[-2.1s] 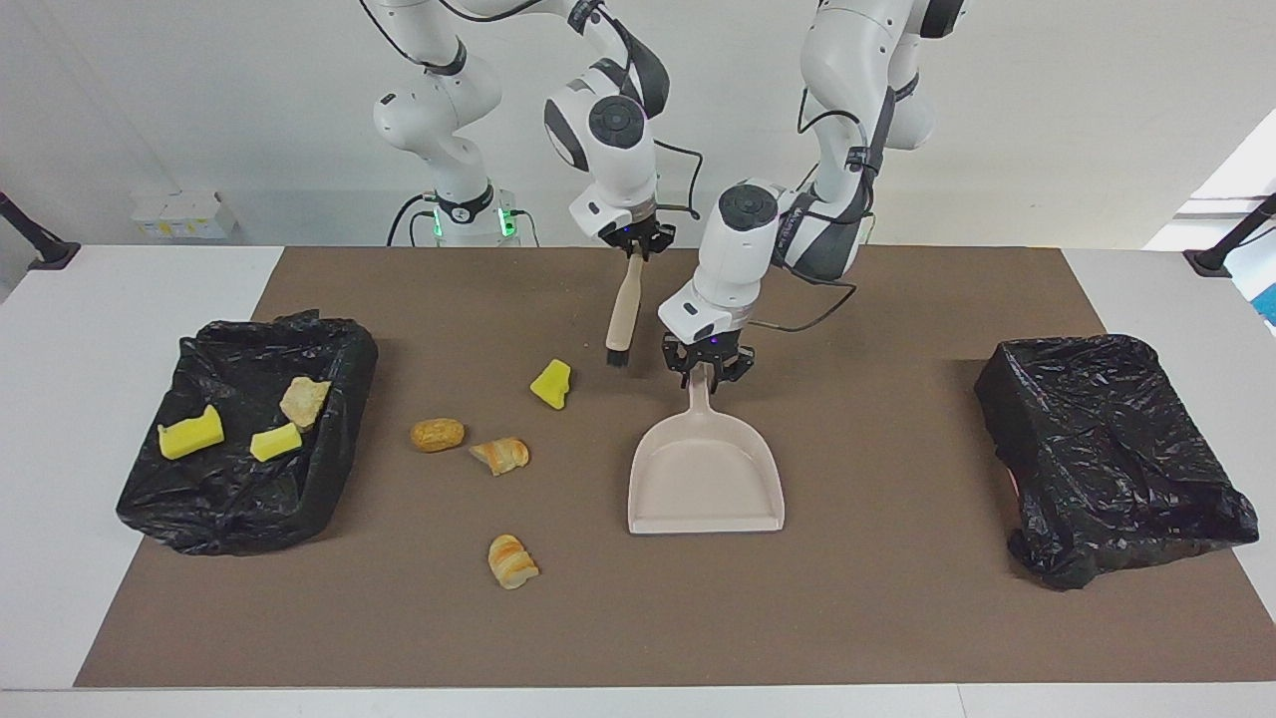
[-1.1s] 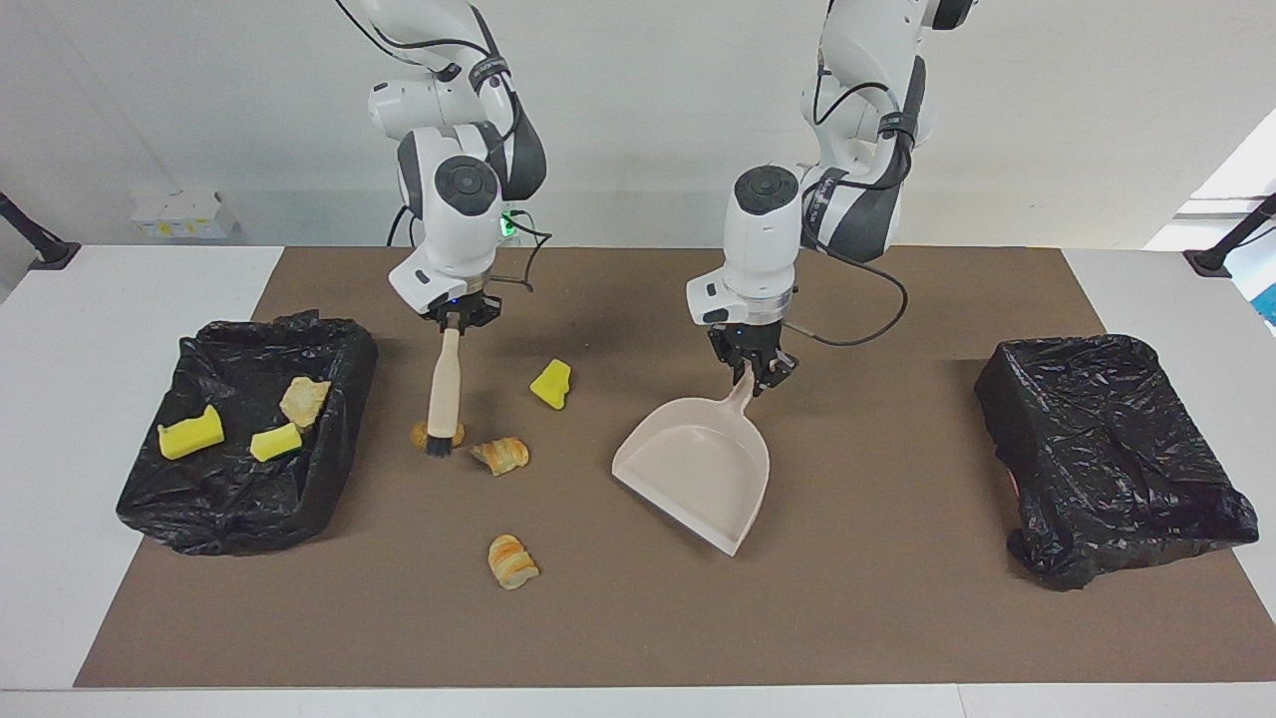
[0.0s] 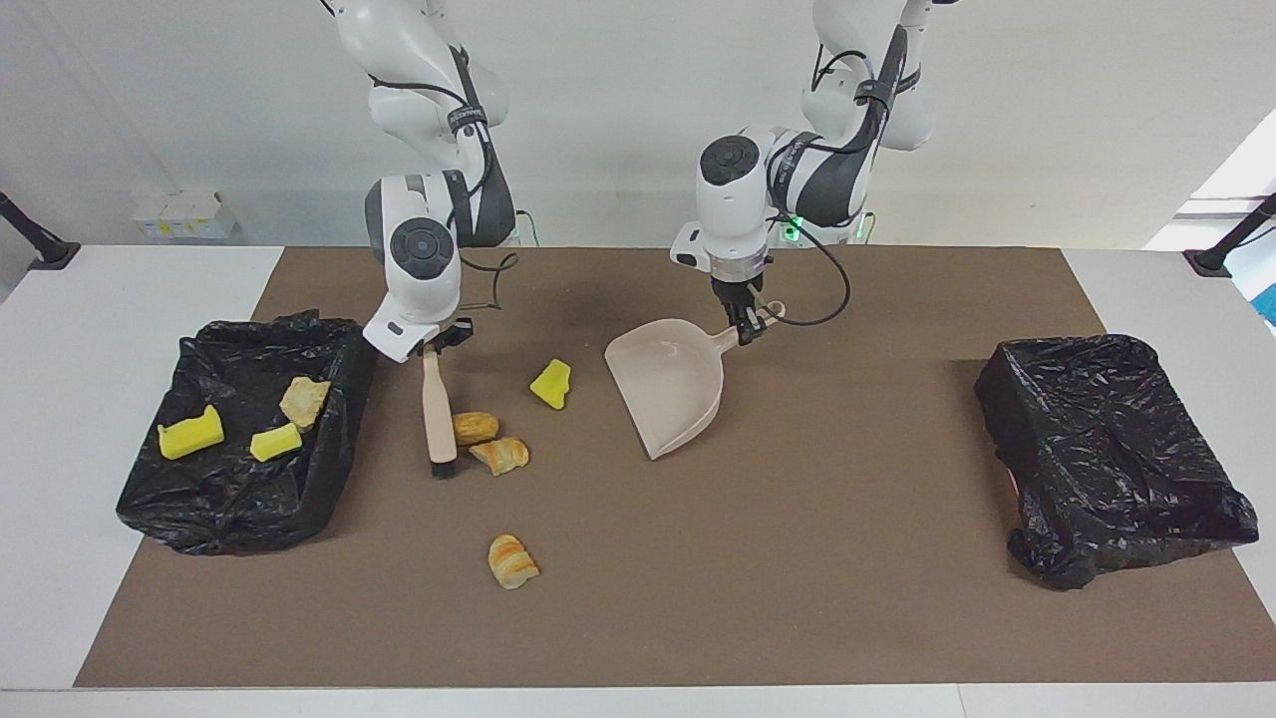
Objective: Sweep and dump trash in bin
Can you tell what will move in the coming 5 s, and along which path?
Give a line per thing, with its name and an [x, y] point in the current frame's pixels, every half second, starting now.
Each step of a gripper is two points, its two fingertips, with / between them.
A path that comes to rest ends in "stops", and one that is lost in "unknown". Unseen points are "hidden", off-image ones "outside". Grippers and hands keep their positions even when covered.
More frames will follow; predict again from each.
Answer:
beige hand brush: [437, 403] [500, 401] [556, 385] [599, 368] [533, 388] [464, 446] [456, 517] [467, 544] [511, 529] [572, 493] [616, 449]
yellow sponge piece: [550, 383] [550, 383] [587, 366] [642, 341] [654, 339] [654, 339] [654, 339] [654, 339] [654, 339] [656, 340] [668, 346]
brown bread roll: [473, 427] [534, 421] [598, 401] [656, 377] [669, 371] [670, 371] [670, 371] [670, 371] [670, 371] [672, 374] [686, 379]
croissant piece: [498, 455] [540, 453] [589, 452] [622, 451] [628, 451] [628, 451] [628, 451] [628, 451] [628, 451] [631, 445] [642, 413]
croissant piece: [512, 560] [512, 560] [512, 560] [512, 560] [512, 560] [512, 560] [512, 560] [517, 558] [546, 539] [608, 498] [651, 446]
robot's right gripper: [423, 352]/[438, 350] [484, 350]/[499, 349] [568, 331]/[582, 328] [590, 319]/[603, 315] [519, 330]/[534, 328] [433, 385]/[450, 383] [422, 455]/[439, 452] [422, 490]/[439, 485] [457, 484]/[471, 476] [517, 457]/[529, 448] [559, 425]/[568, 414]

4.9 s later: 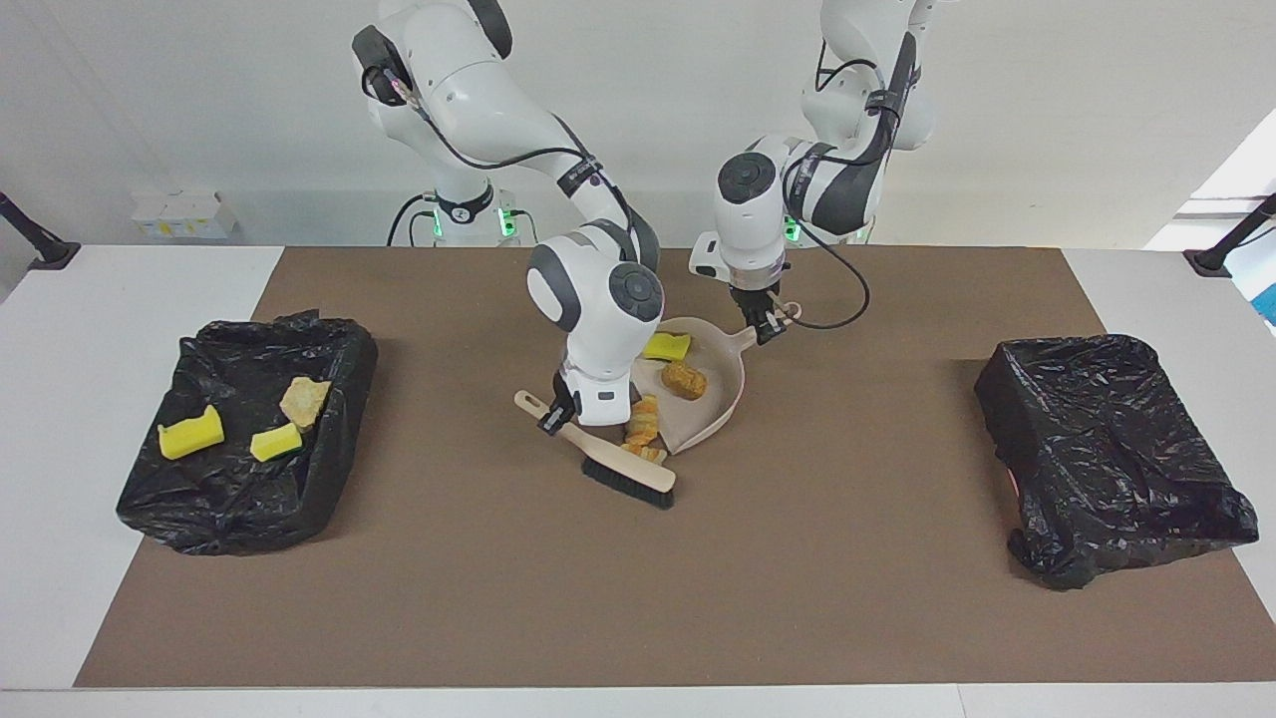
beige hand brush: [608, 457] [655, 413] [656, 393] [585, 377] [584, 360] [619, 350] [620, 345] [609, 323] [655, 291] [670, 293] [670, 292]
beige dustpan: [692, 377] [704, 383] [717, 393] [708, 391] [706, 387] [709, 386] [715, 383] [755, 395] [842, 389] [964, 387] [1079, 391]
yellow sponge piece: [666, 345] [676, 349] [688, 361] [686, 355] [686, 353] [692, 352] [703, 351] [745, 361] [828, 353] [940, 347] [1047, 352]
brown bread roll: [684, 379] [694, 379] [711, 387] [708, 383] [706, 381] [714, 382] [732, 385] [775, 397] [862, 393] [988, 387] [1106, 388]
croissant piece: [642, 419] [644, 387] [628, 381] [632, 379] [632, 379] [666, 376] [687, 373] [725, 383] [808, 377] [924, 373] [1034, 379]
croissant piece: [644, 453] [685, 413] [705, 417] [698, 413] [696, 409] [699, 409] [705, 411] [743, 423] [827, 419] [960, 419] [1077, 423]
robot's left gripper: [753, 330]/[762, 343] [762, 333]/[772, 346] [775, 340]/[786, 353] [775, 345]/[785, 358] [774, 344]/[783, 358] [775, 344]/[783, 358] [789, 352]/[794, 367] [834, 367]/[839, 383] [932, 361]/[938, 377] [1062, 346]/[1075, 363] [1219, 337]/[1237, 353]
robot's right gripper: [550, 432]/[559, 421] [599, 385]/[609, 376] [606, 359]/[617, 350] [542, 318]/[556, 312] [561, 310]/[575, 307] [631, 298]/[645, 296] [615, 294]/[629, 293] [596, 270]/[610, 269] [643, 243]/[657, 242] [657, 252]/[670, 252] [655, 251]/[701, 249]

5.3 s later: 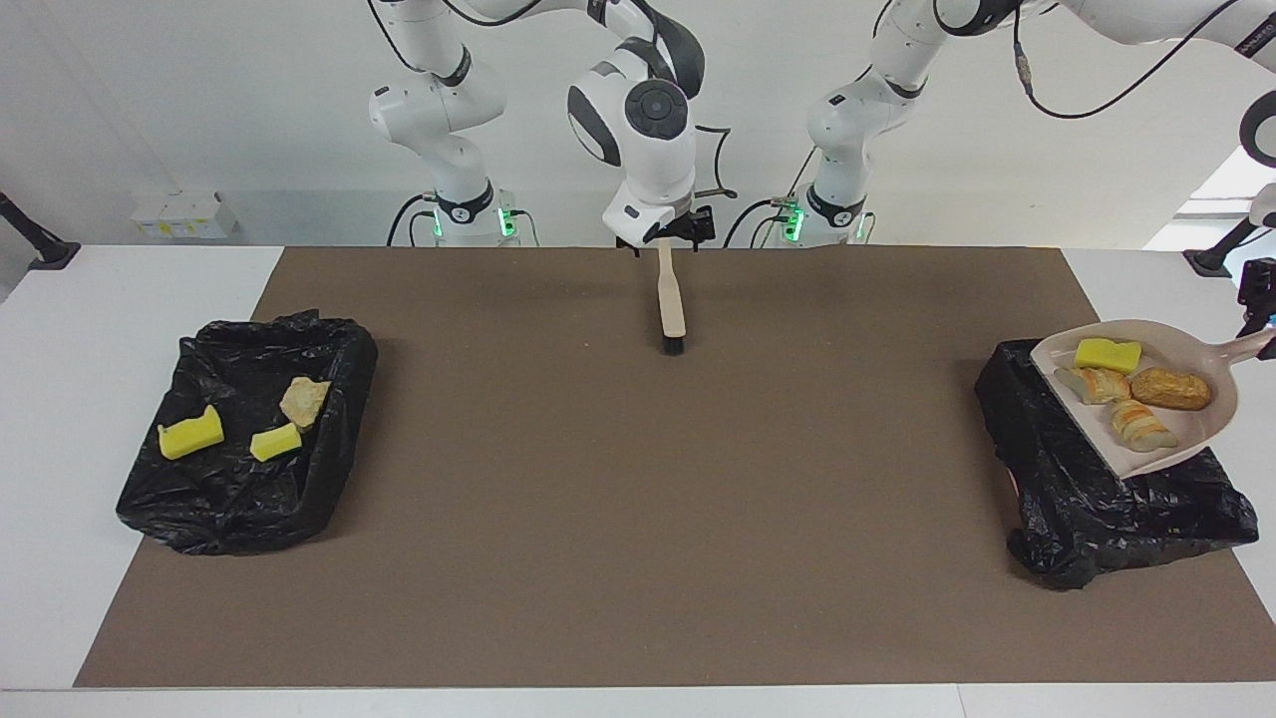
beige dustpan: [1142, 393] [1172, 407] [1178, 405] [1212, 389] [1214, 378] [1204, 369] [1166, 379] [1058, 414] [901, 461] [772, 488] [705, 490]
yellow sponge piece: [1107, 355] [1128, 367] [1125, 369] [1145, 361] [1139, 358] [1115, 366] hidden hidden [1101, 379] stops
brown bread roll: [1170, 389] [1182, 401] [1108, 434] [1107, 473] stops
croissant piece: [1095, 383] [1106, 401] [1058, 424] stops
croissant piece: [1140, 425] [1162, 443] [1075, 470] stops
robot's left gripper: [1251, 337]/[1269, 353] outside outside outside outside outside outside [1134, 325]/[1153, 342] [951, 368]/[972, 380] [782, 399]/[803, 405] [691, 404]/[712, 404]
robot's right gripper: [640, 253]/[693, 248] [567, 280]/[625, 272] [438, 313]/[504, 301] [340, 307]/[414, 305] [305, 281]/[378, 285] [295, 275]/[366, 282] [278, 260]/[349, 269] [289, 256]/[359, 263] stops

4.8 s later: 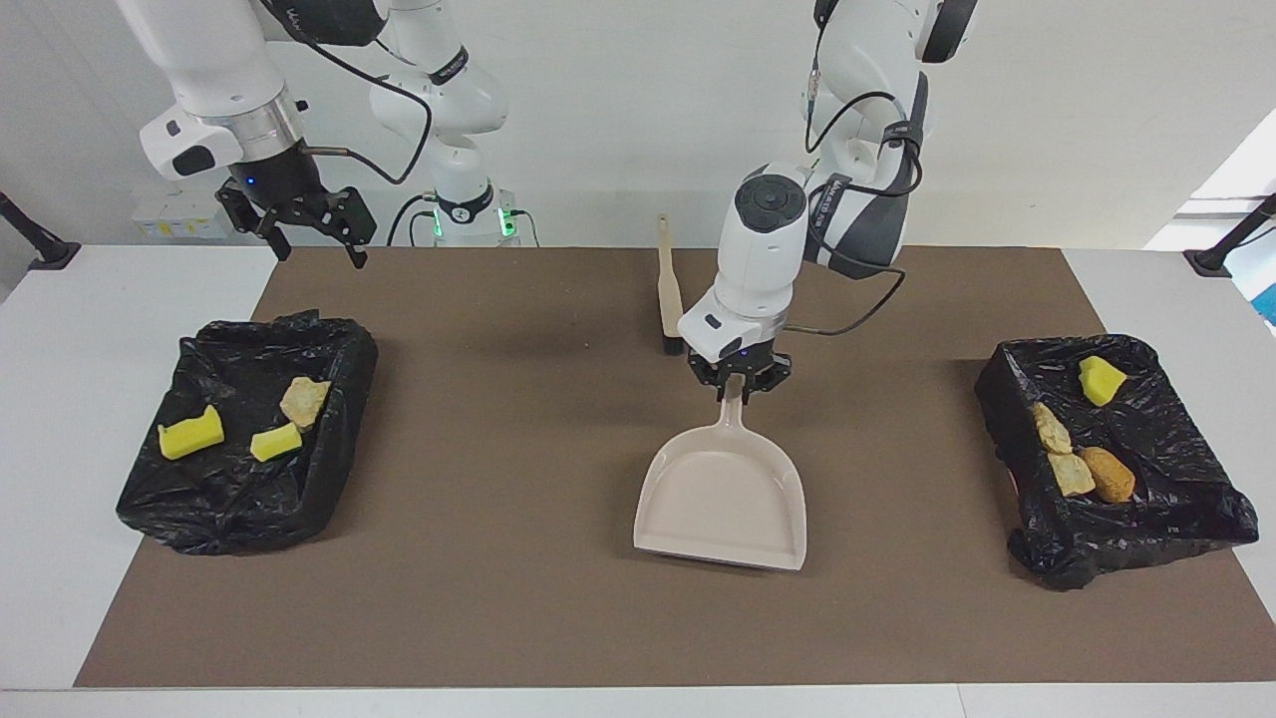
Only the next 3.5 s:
beige dustpan: [722, 493] [686, 487] [677, 480] stops
robot's left gripper: [724, 399]/[745, 401] [673, 399]/[693, 399] [664, 399]/[688, 399] [687, 395]/[745, 395] [845, 338]/[913, 346] [929, 261]/[1002, 270] [945, 247]/[1019, 256] [946, 248]/[1020, 257]

